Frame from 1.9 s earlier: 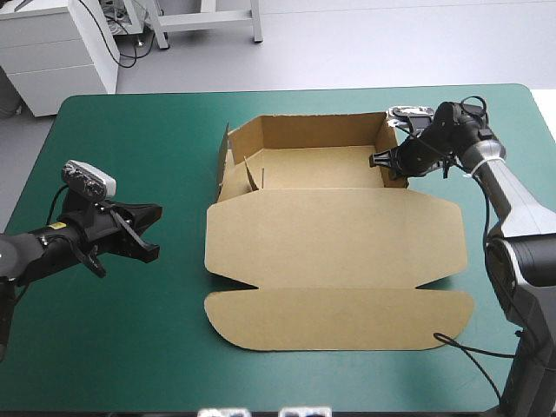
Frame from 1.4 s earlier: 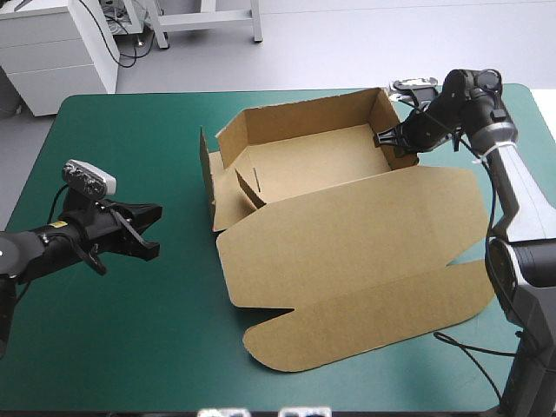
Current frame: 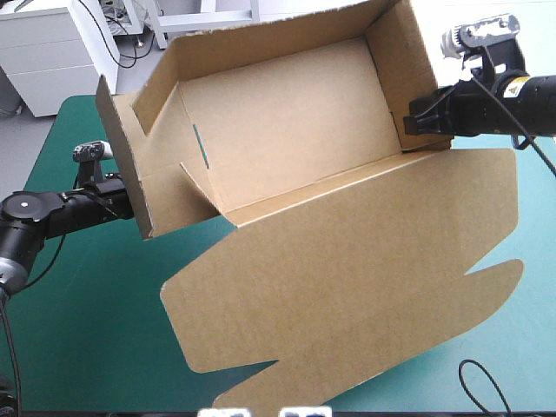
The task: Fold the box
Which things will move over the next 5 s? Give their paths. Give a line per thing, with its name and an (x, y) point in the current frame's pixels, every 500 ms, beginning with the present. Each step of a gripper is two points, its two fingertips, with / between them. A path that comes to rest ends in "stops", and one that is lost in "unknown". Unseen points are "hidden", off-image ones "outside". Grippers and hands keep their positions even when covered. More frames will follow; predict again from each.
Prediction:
brown cardboard box: (320, 193) (318, 210) (316, 226) (317, 236) (320, 236) (322, 236) (320, 236) (320, 240) (320, 239) (317, 236) (310, 243)
left gripper: (172, 182)/(169, 196) (183, 180)/(180, 191) (193, 177)/(190, 185) (202, 175)/(200, 181) (209, 172)/(208, 179) (215, 174)/(216, 181) (224, 188)/(222, 197) (243, 191)/(235, 211) (239, 185)/(224, 204) (223, 189)/(195, 200) (216, 194)/(194, 199)
right gripper: (412, 108)/(420, 104) (393, 123)/(401, 119) (375, 138)/(382, 134) (364, 147)/(371, 144) (365, 148)/(372, 144) (366, 148)/(373, 145) (363, 148)/(370, 145) (350, 154)/(357, 151) (349, 154)/(356, 151) (350, 152)/(357, 149) (349, 157)/(356, 154)

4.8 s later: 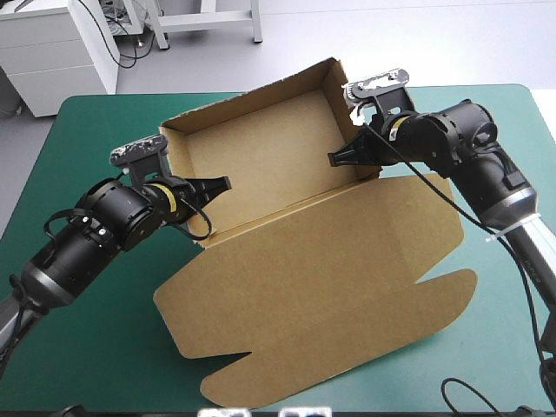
brown cardboard box: (310, 237) (311, 254) (311, 271) (313, 282) (317, 282) (321, 282) (317, 273) (313, 267) stops
left gripper: (213, 193)/(189, 199) (224, 195)/(206, 199) (234, 197)/(223, 198) (243, 200)/(231, 199) (249, 205)/(227, 201) (254, 210)/(223, 204) (261, 192)/(224, 186) (260, 173)/(224, 165) (213, 189)/(193, 194) (143, 221)/(145, 247) (75, 256)/(97, 304)
right gripper: (347, 151)/(354, 148) (354, 169)/(362, 167) (362, 187)/(370, 186) (365, 200)/(376, 199) (359, 205)/(380, 201) (354, 209)/(385, 203) (347, 196)/(386, 189) (351, 170)/(390, 165) (354, 160)/(393, 155) stops

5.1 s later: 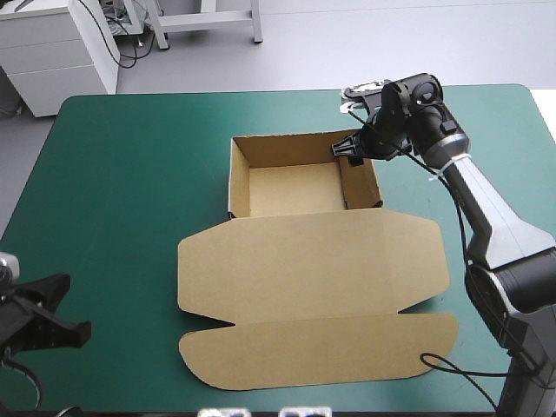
brown cardboard box: (313, 265) (313, 265) (317, 261) (395, 174) (454, 134) (462, 173) (459, 186) stops
left gripper: (69, 280)/(89, 331) (71, 322)/(88, 385) (87, 322)/(104, 381) (86, 324)/(104, 382) (83, 326)/(102, 382) (78, 326)/(99, 381) (77, 326)/(98, 380) (75, 325)/(97, 379) (74, 325)/(96, 379) (74, 325)/(96, 379) (78, 323)/(99, 378)
right gripper: (355, 162)/(393, 155) (359, 196)/(393, 188) (364, 199)/(379, 197) (469, 115)/(480, 115) (538, 83)/(546, 84) (532, 135)/(541, 137) (518, 135)/(540, 135) (502, 81)/(522, 71) (422, 65)/(446, 48) (337, 137)/(379, 110) (345, 219)/(424, 175)

